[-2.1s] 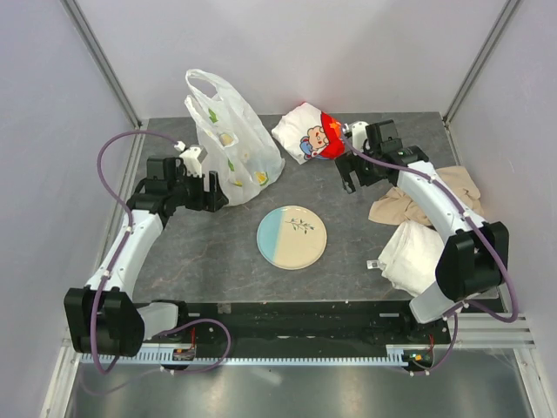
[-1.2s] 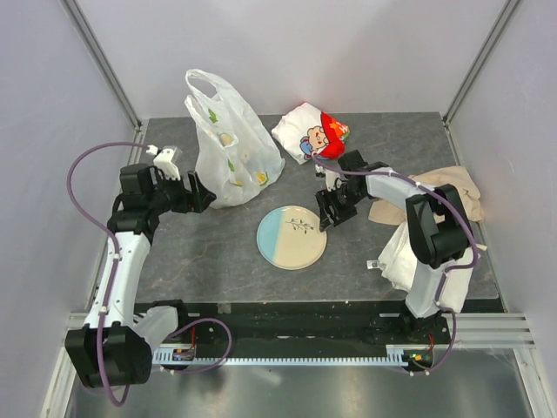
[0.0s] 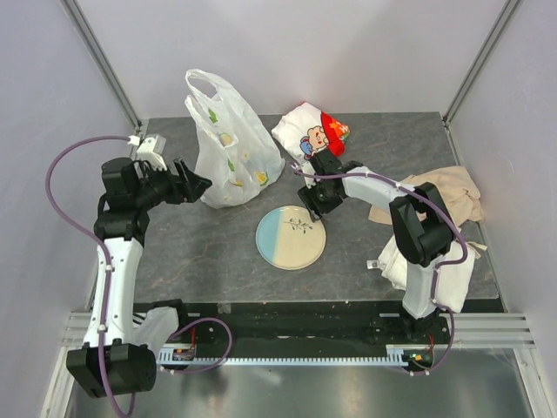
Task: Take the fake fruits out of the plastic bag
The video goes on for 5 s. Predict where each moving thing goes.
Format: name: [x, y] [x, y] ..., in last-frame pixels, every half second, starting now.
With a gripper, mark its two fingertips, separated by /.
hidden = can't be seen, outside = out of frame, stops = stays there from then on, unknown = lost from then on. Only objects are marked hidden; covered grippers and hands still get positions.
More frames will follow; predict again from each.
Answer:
white plastic bag with fruit print: [233, 148] [233, 148] [233, 148] [233, 148] [235, 153] [235, 159] [232, 162] [232, 164] [247, 129] [239, 131] [243, 162]
blue and cream plate: [291, 238] [296, 232] [303, 226] stops
robot's left gripper: [191, 181]/[210, 181] [195, 182]/[211, 177] [179, 116]/[198, 110] [191, 106]/[199, 102] [201, 162]/[201, 162] [195, 190]/[195, 190] [195, 193]/[195, 193] [194, 193]/[194, 193] [188, 100]/[188, 100] [184, 95]/[184, 95] [196, 216]/[196, 216]
robot's right gripper: [313, 220]/[325, 212] [324, 212]/[337, 204] [331, 208]/[345, 200] [319, 178]/[339, 166] [268, 141]/[284, 125] [212, 153]/[230, 135] [220, 117]/[242, 101] [236, 110]/[245, 104] [281, 61]/[281, 61] [306, 103]/[306, 103] [300, 189]/[316, 176]

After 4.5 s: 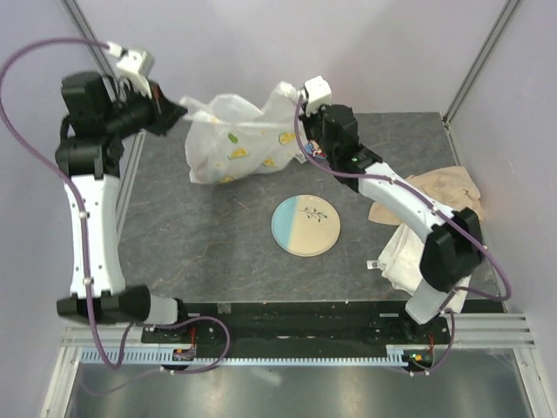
white plastic bag with fruit print: [242, 139] [243, 164] [244, 188] [249, 191] [249, 194] [243, 197] [242, 194] [240, 190] [238, 192] stops
red fruit bunch with green leaf: hidden hidden [239, 204] [239, 205] [238, 206] [232, 209] [227, 203] [231, 199] [228, 202] [224, 206] hidden
robot's left gripper: [186, 108]/[186, 108] [197, 218]/[197, 218] [199, 229]/[199, 229] [197, 231]/[197, 231] [192, 231]/[192, 231] [185, 238]/[185, 238] [186, 235]/[186, 235] [190, 224]/[190, 224] [186, 226]/[186, 226] [175, 243]/[175, 243] [176, 241]/[176, 241]
robot's right gripper: [307, 112]/[307, 112] [298, 184]/[315, 170] [269, 182]/[276, 168] [261, 233]/[266, 223] [257, 225]/[265, 208] [234, 215]/[247, 196] [234, 202]/[236, 200] [229, 163]/[230, 161] [229, 200]/[240, 186] [213, 200]/[229, 182] [216, 196]/[223, 187]

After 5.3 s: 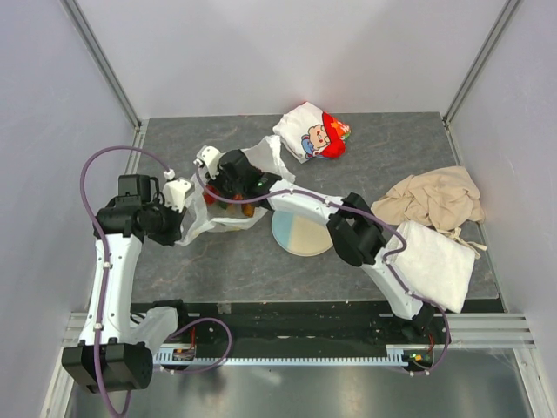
white plastic bag with fruit print: [237, 192] [235, 188] [230, 183] [233, 179] [234, 177] [234, 175] [234, 175] [233, 176] [233, 177] [234, 177] [236, 183]
red fruit bunch with green leaf: [219, 193] [221, 176] [237, 175] [252, 166] [297, 171] [323, 183] [307, 198] [304, 205] [307, 212] stops
robot's left gripper: [180, 236]/[180, 236] [184, 211]/[184, 211] [181, 180]/[181, 180] [187, 179]/[187, 179] [187, 178]/[187, 178] [187, 179]/[187, 179] [187, 182]/[187, 182] [187, 185]/[187, 185] [187, 185]/[187, 185] [189, 186]/[189, 186] [197, 206]/[197, 206]
robot's right gripper: [216, 186]/[216, 186] [219, 169]/[219, 168] [241, 170]/[242, 169] [261, 138]/[261, 137] [340, 125]/[341, 124] [322, 180]/[322, 179] [302, 197]/[303, 196] [306, 204]/[307, 204] [308, 212]/[312, 203] [303, 205]/[312, 187] [250, 166]/[256, 150]

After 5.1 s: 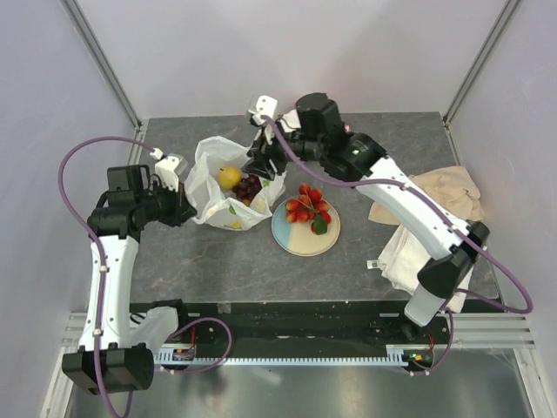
dark purple grape bunch: [247, 187] [247, 187] [248, 188] [247, 189] [244, 192] [243, 193] [239, 192] [235, 184] [239, 171] [284, 208] [285, 219]
yellow fake fruit: [229, 178] [226, 181] [229, 183] [230, 186] [226, 189] [226, 189] [226, 190] stops
robot's left gripper: [196, 211]/[196, 211] [185, 240]/[185, 240] [183, 244]/[183, 244] [185, 236]/[185, 236] [189, 216]/[189, 216] [189, 216]/[189, 216] [189, 217]/[189, 217] [190, 215]/[190, 215] [190, 209]/[190, 209] [190, 209]/[190, 209] [193, 198]/[193, 198]
robot's right gripper: [243, 169]/[247, 155] [238, 194]/[245, 185] [240, 185]/[253, 169] [247, 180]/[248, 179] [223, 161]/[223, 161] [228, 185]/[238, 172] [238, 187]/[241, 183] [231, 169]/[232, 169] [238, 156]/[238, 155] [285, 192]/[285, 191] [283, 214]/[283, 214]

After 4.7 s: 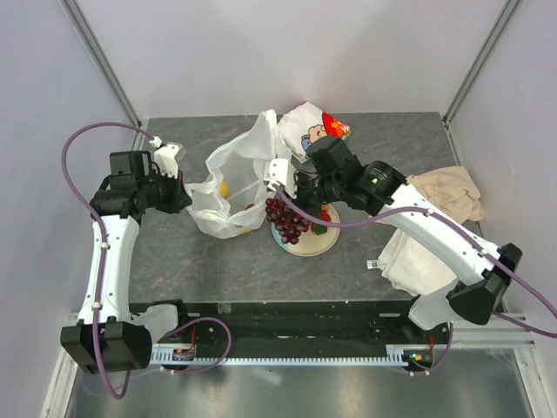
dark purple grape bunch: [286, 219] [284, 219] [284, 218] [288, 214] [292, 211] [290, 221] [288, 228] stops
robot's right gripper: [285, 208]/[285, 207] [279, 214]/[279, 213] [282, 209]/[282, 208] [286, 204]/[286, 204] [291, 197]/[291, 197] [294, 210]/[294, 210] [291, 218]/[291, 218] [275, 221]/[289, 207] [274, 238]/[288, 216] [276, 229]/[280, 223] [282, 219]/[282, 219]

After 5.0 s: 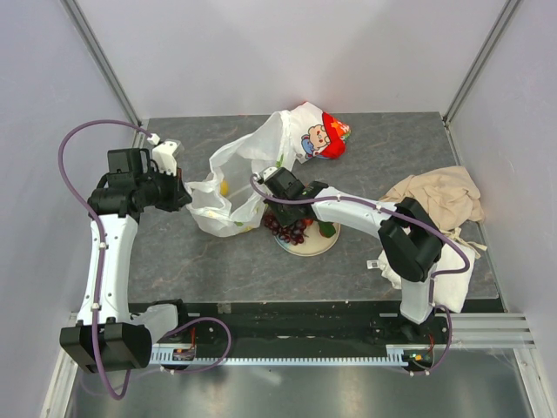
white plastic bag with fruit print: [242, 177] [238, 172] [237, 172] [236, 172] [236, 171] [236, 171] [234, 172] [234, 172] [234, 176] [231, 186] [226, 197]
robot's left gripper: [191, 198]/[191, 198] [181, 184]/[181, 184] [179, 182]/[179, 182] [180, 183]/[180, 183] [181, 183]/[181, 183] [181, 183]/[181, 183] [180, 178]/[180, 178] [178, 178]/[178, 178] [180, 188]/[180, 188] [182, 234]/[182, 234] [169, 253]/[169, 253]
robot's right gripper: [282, 219]/[282, 219] [283, 214]/[283, 214] [291, 213]/[291, 213] [282, 214]/[289, 213] [268, 210]/[294, 205] [264, 220]/[273, 214] [265, 237]/[270, 229] [263, 224]/[269, 216] [260, 223]/[270, 202] [237, 205]/[242, 193] [213, 218]/[226, 197]

